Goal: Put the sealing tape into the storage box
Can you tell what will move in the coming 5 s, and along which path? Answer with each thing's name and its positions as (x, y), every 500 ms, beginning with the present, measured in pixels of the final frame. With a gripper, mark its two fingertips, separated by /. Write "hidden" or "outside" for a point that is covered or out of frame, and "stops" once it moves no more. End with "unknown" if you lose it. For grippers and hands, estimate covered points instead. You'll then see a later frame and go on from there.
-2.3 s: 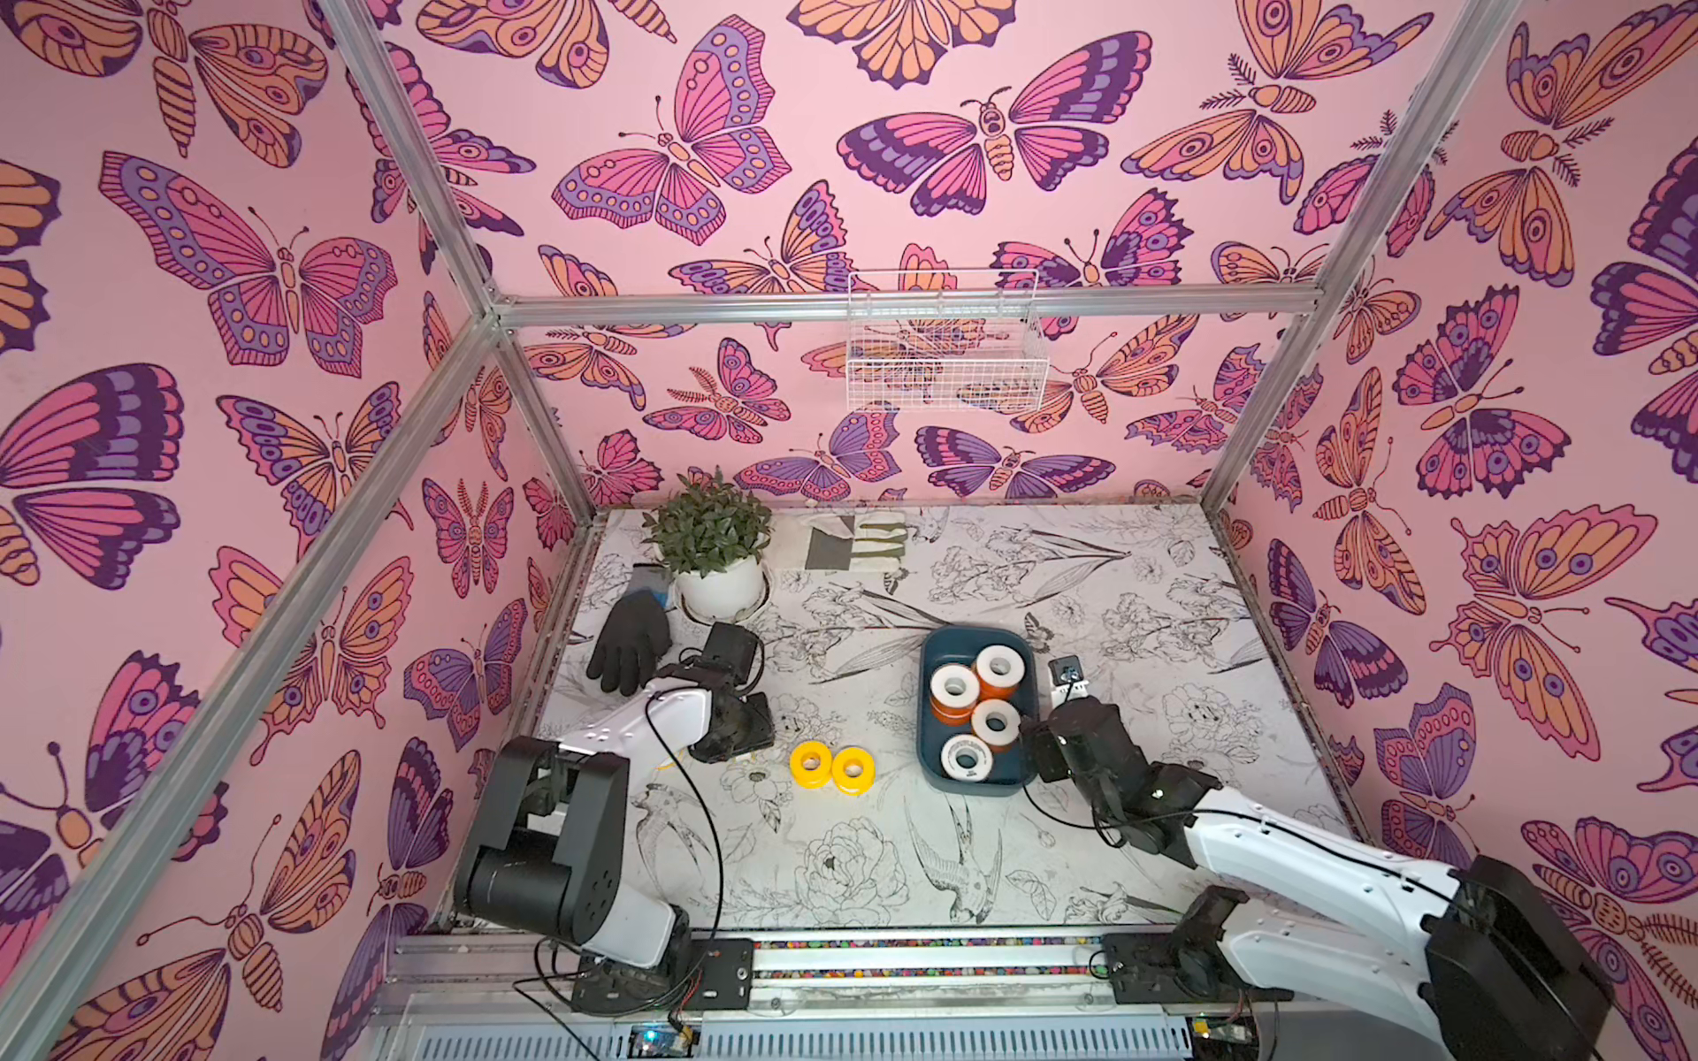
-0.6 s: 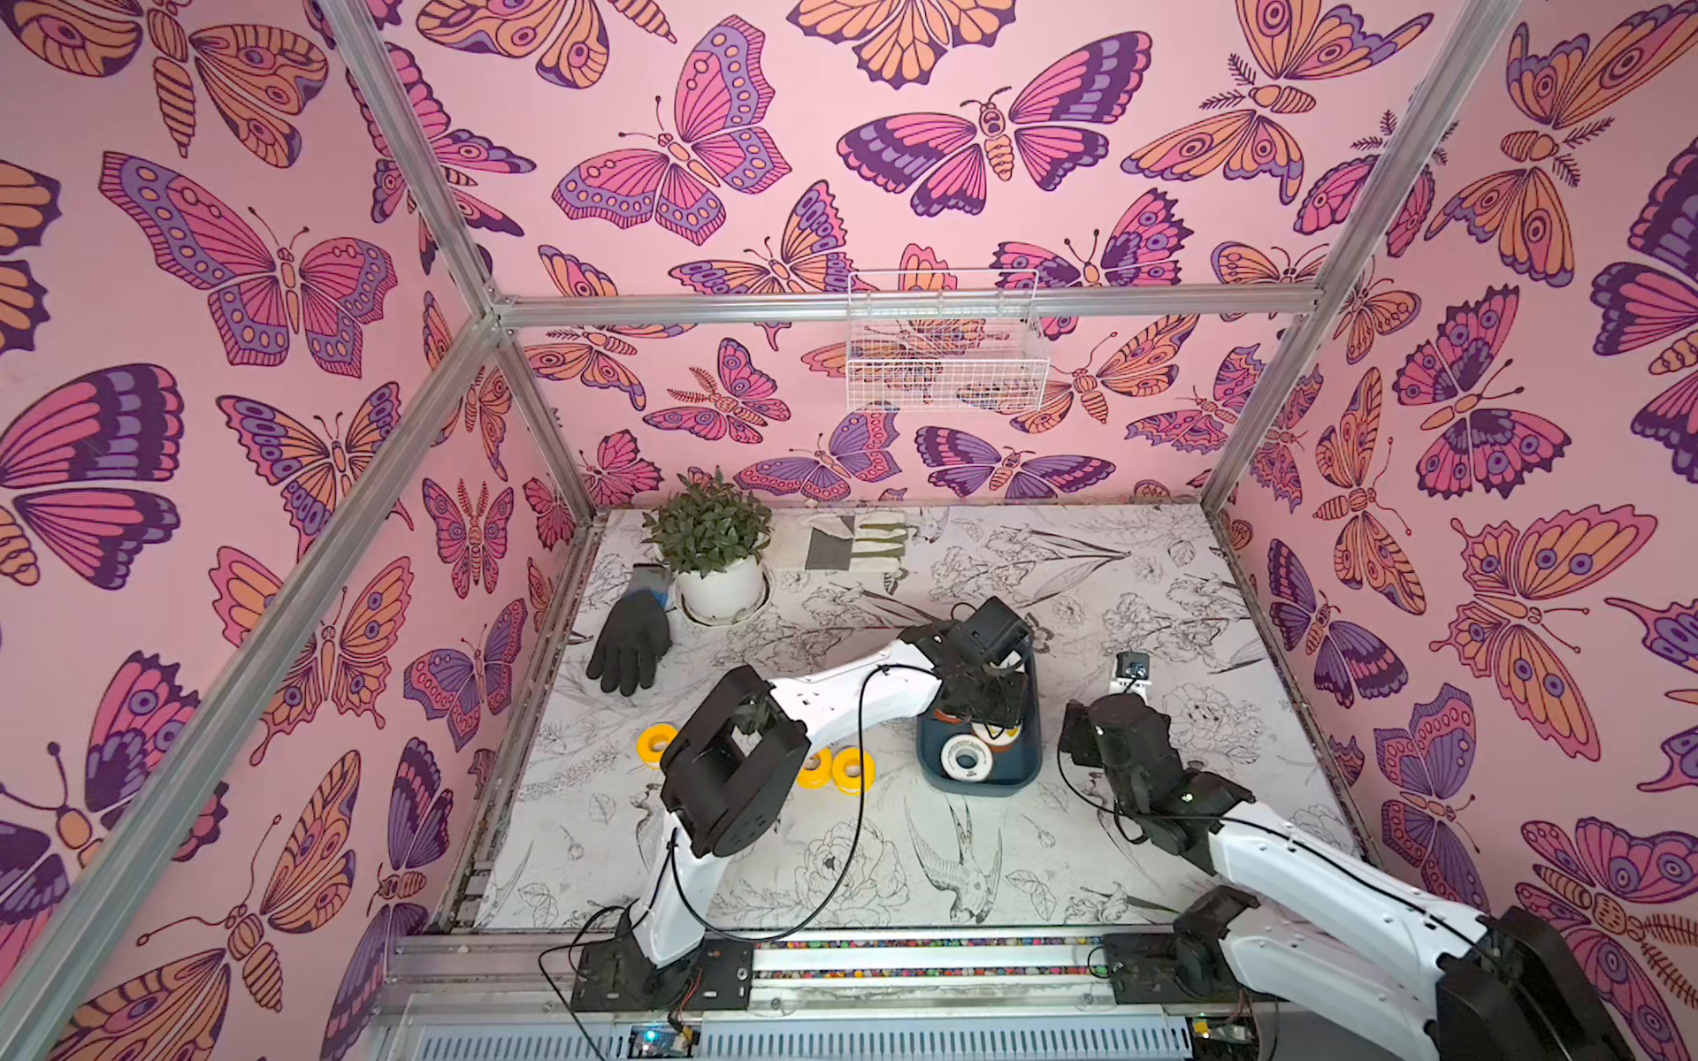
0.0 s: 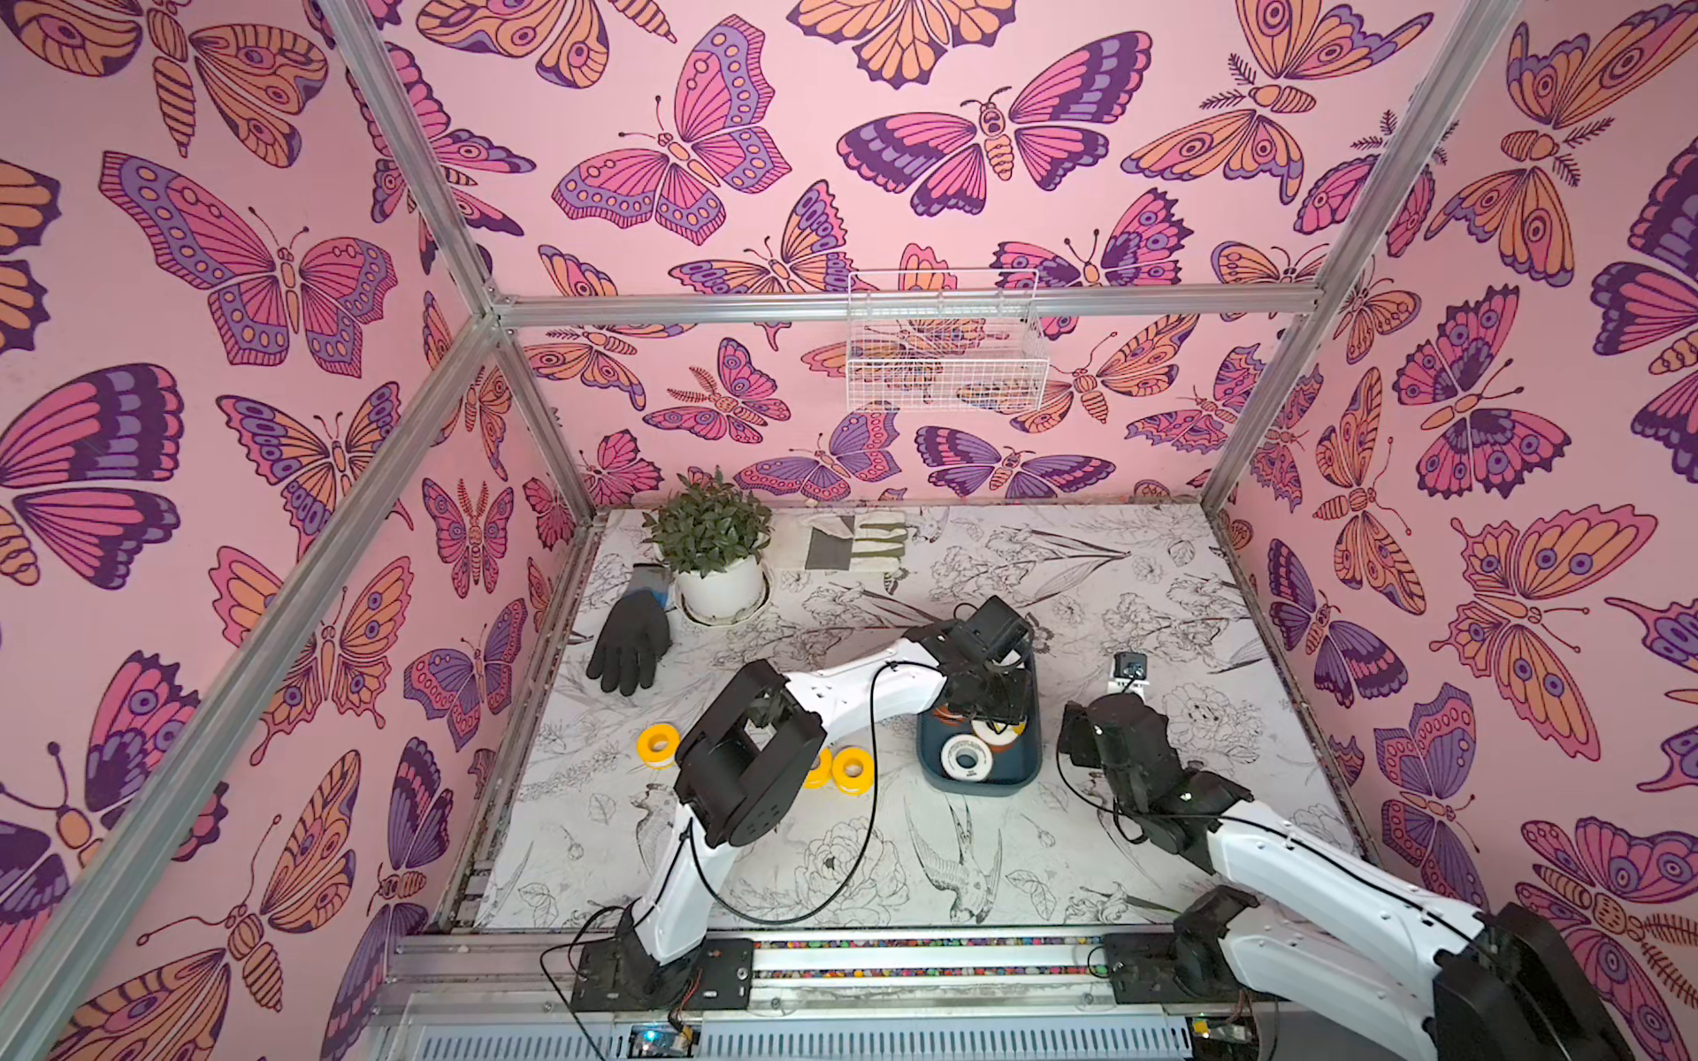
robot's left gripper: (1014, 711)/(1030, 713) (1013, 710)/(1041, 712) (995, 719)/(1024, 722) (990, 712)/(1022, 715) (972, 709)/(1007, 713) (961, 719)/(994, 723) (953, 700)/(984, 706) (818, 680)/(852, 684) (701, 723)/(740, 723) (690, 728)/(731, 727) (687, 729)/(731, 727)
robot's right gripper: (1069, 706)/(1127, 713) (1067, 707)/(1125, 714) (1065, 709)/(1122, 715) (1063, 711)/(1120, 717) (1062, 710)/(1119, 716) (1062, 711)/(1119, 716) (1062, 711)/(1119, 716) (1063, 710)/(1120, 715) (1034, 690)/(1089, 687) (883, 730)/(925, 691) (840, 772)/(877, 726)

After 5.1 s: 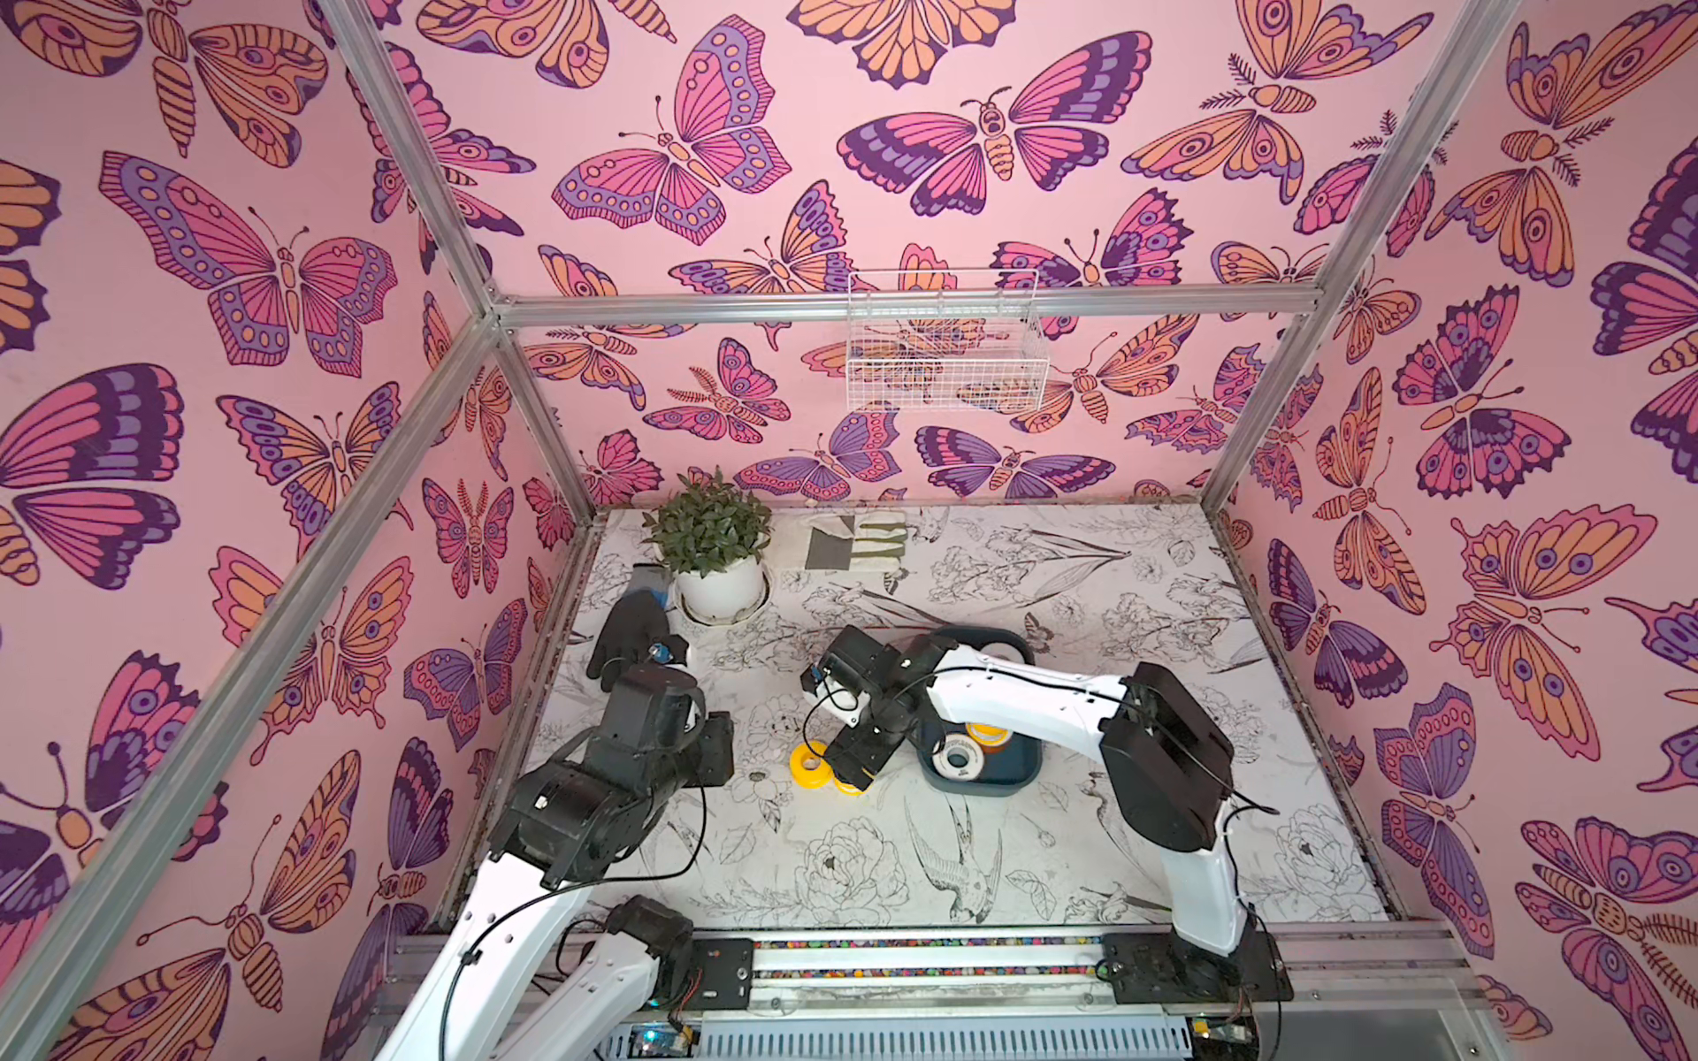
yellow sealing tape roll: (854, 769) hidden hidden hidden hidden hidden hidden hidden hidden hidden (955, 748)
robot's right gripper: (838, 778)/(875, 732) (837, 793)/(871, 747) (842, 786)/(867, 753) (842, 772)/(868, 740) (903, 737)/(934, 711) (932, 743)/(963, 724) (936, 749)/(969, 731) (939, 750)/(972, 731) (937, 756)/(970, 737) (933, 759)/(973, 736) (935, 742)/(979, 715)

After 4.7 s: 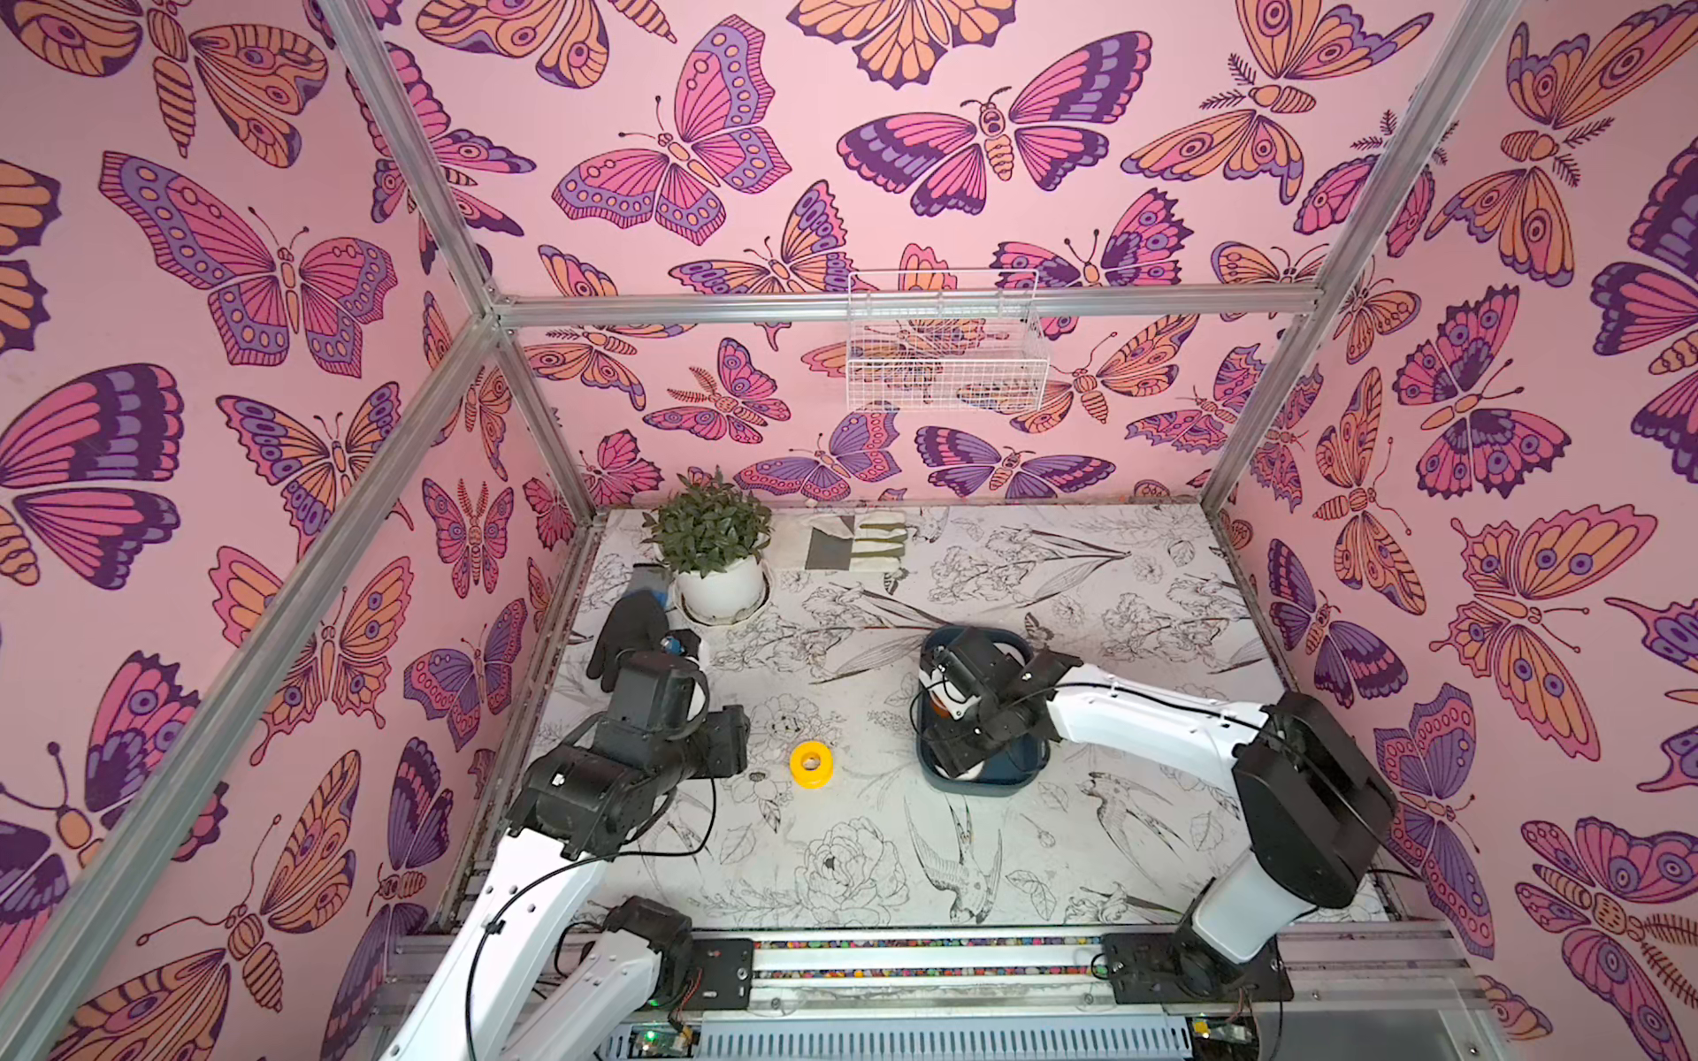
yellow sealing tape roll: hidden hidden hidden hidden hidden hidden (658, 745) (664, 741) (693, 726) (781, 698) (887, 665)
robot's left gripper: (700, 727)/(748, 725) (698, 728)/(748, 724) (691, 727)/(745, 722) (712, 738)/(767, 725) (666, 755)/(728, 729) (631, 767)/(686, 728) (641, 757)/(688, 721) (647, 754)/(683, 726) (670, 741)/(700, 717) (767, 691)/(802, 678) (913, 638)/(948, 637)
robot's right gripper: (933, 760)/(972, 736) (946, 724)/(991, 698) (1020, 714)/(1080, 699) (1037, 716)/(1105, 707) stops

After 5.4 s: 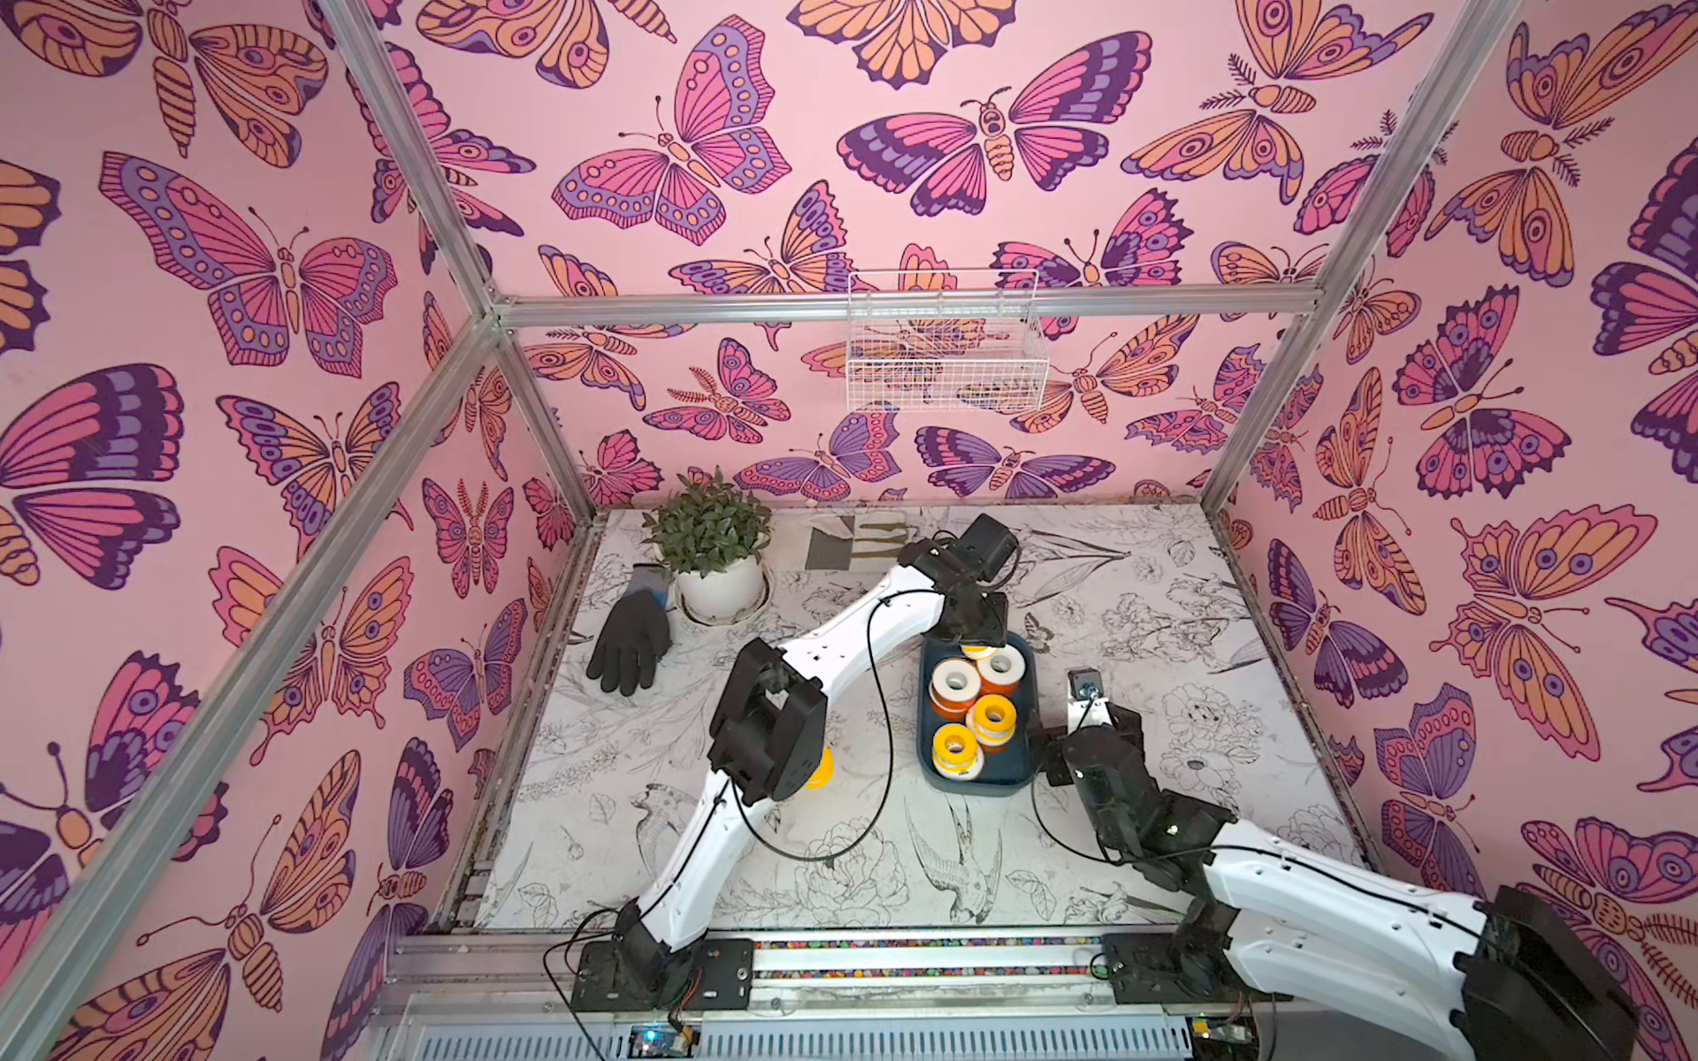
robot's left gripper: (971, 637)/(1005, 638) (992, 649)/(1028, 653) (989, 648)/(1032, 655) (988, 645)/(1036, 652) (963, 593)/(1017, 601) (823, 614)/(886, 621) (682, 706)/(747, 702) (675, 725)/(739, 722) stops
robot's right gripper: (1032, 714)/(1099, 705) (1032, 715)/(1099, 705) (1032, 715)/(1099, 705) (1032, 716)/(1099, 706) (1032, 714)/(1099, 705) (1032, 715)/(1099, 705) (1031, 715)/(1098, 705) (1019, 716)/(1084, 699) (877, 681)/(929, 647) (795, 757)/(836, 715) (788, 776)/(825, 732)

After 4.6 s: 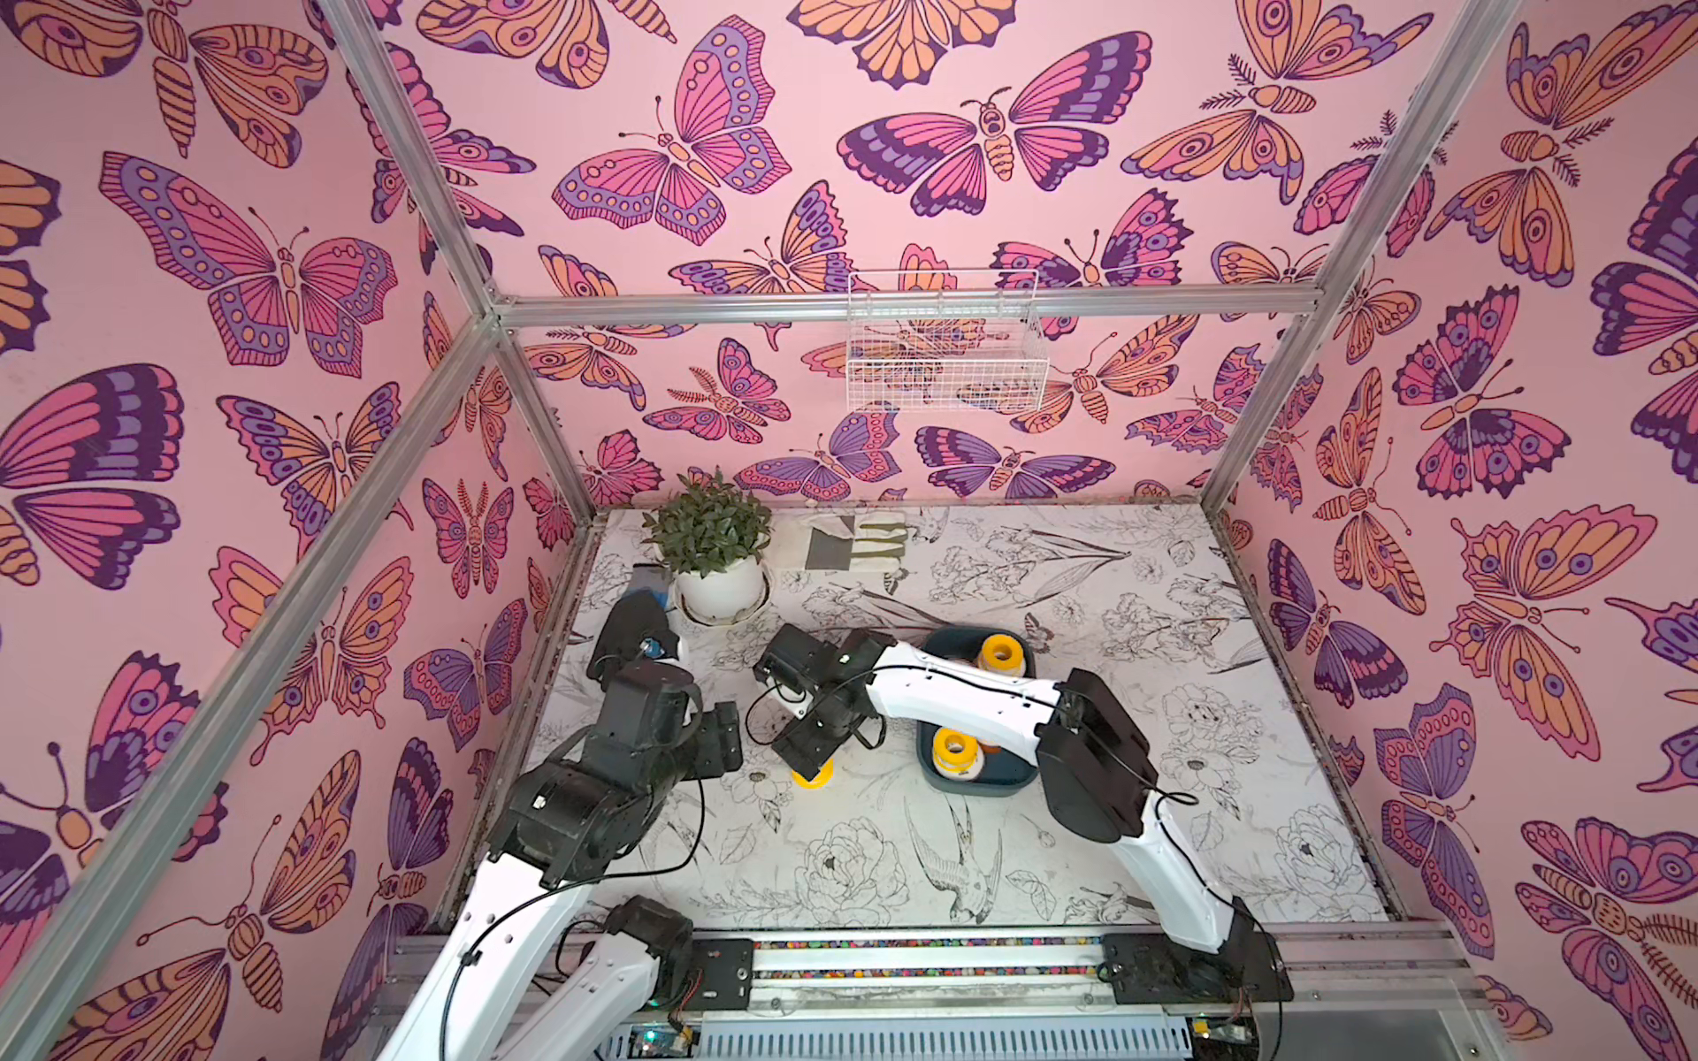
yellow sealing tape roll: (809, 764) (811, 764) (815, 762) (820, 759) (876, 720) (933, 681) (956, 669) stops
robot's right gripper: (791, 767)/(832, 723) (790, 778)/(826, 735) (797, 780)/(827, 743) (803, 774)/(829, 739) (839, 728)/(868, 696) (930, 679)/(963, 659) (937, 681)/(970, 662) (940, 683)/(973, 664) (939, 682)/(977, 661) (936, 670)/(978, 648) (1012, 615)/(1077, 598)

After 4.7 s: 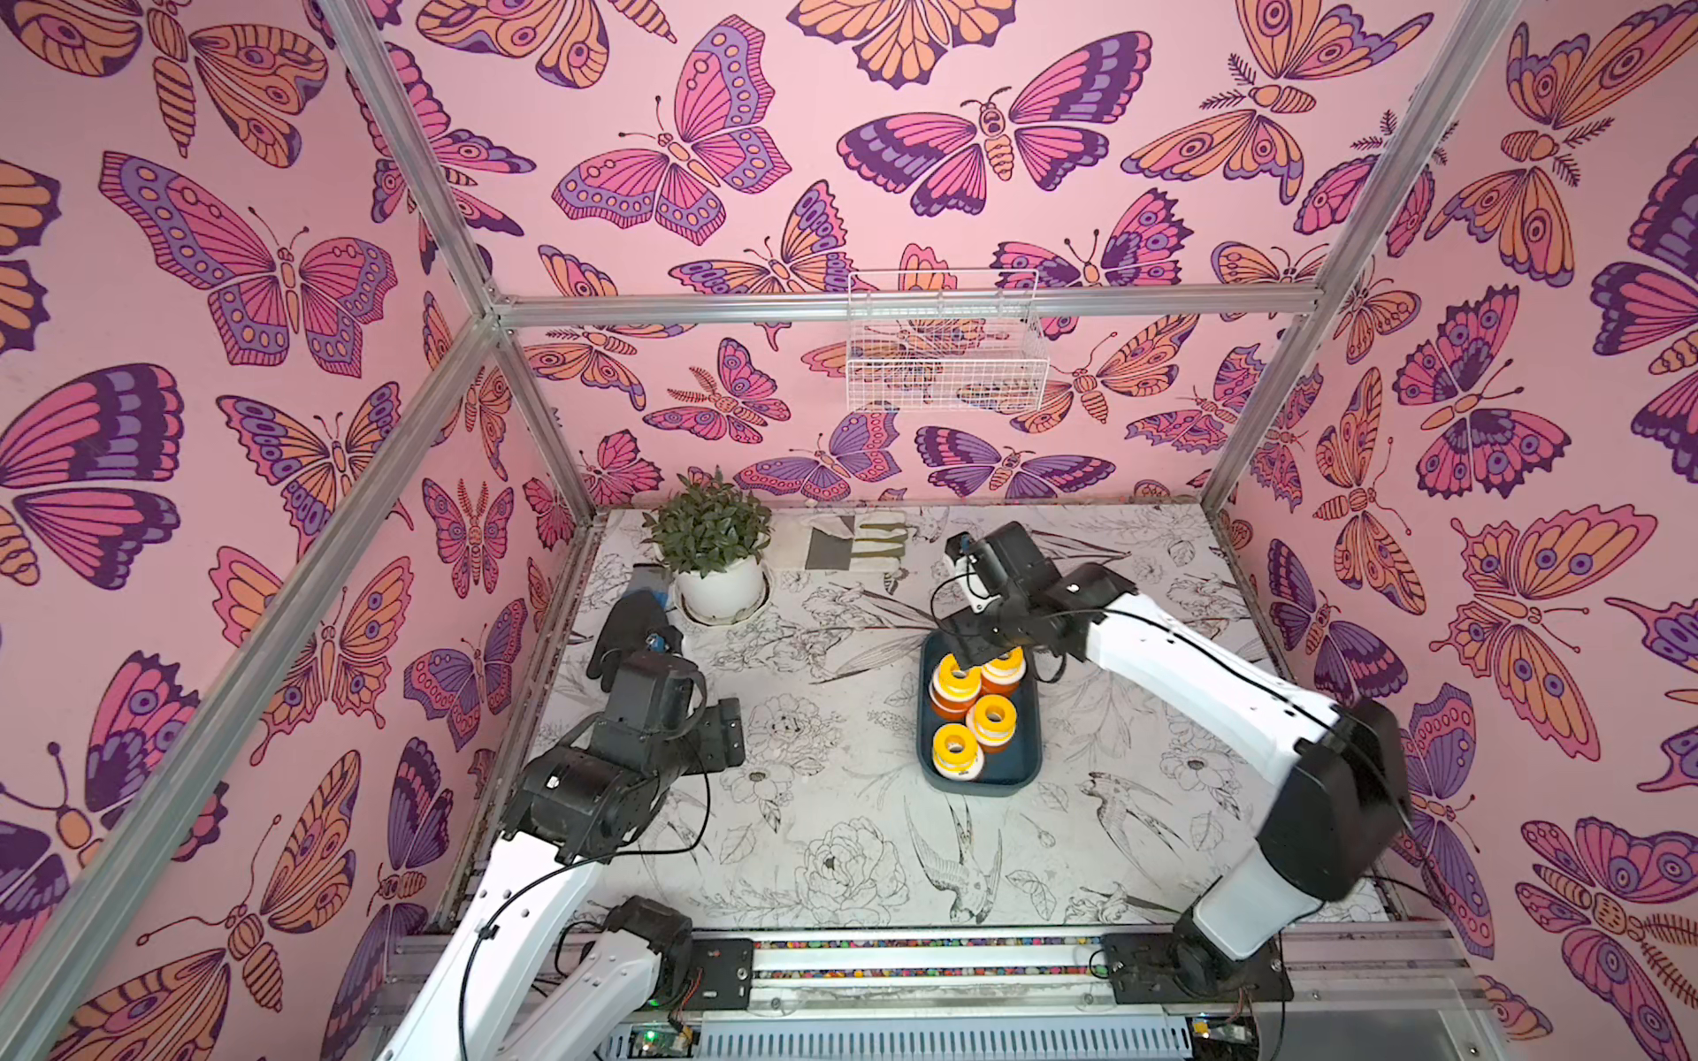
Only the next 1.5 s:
robot's left gripper: (671, 724)/(738, 717) (680, 687)/(748, 674) (662, 686)/(732, 681) (660, 667)/(724, 663)
robot's right gripper: (946, 642)/(994, 619) (1079, 628)/(1151, 627) (1157, 671)/(1232, 694) (1143, 652)/(1215, 673)

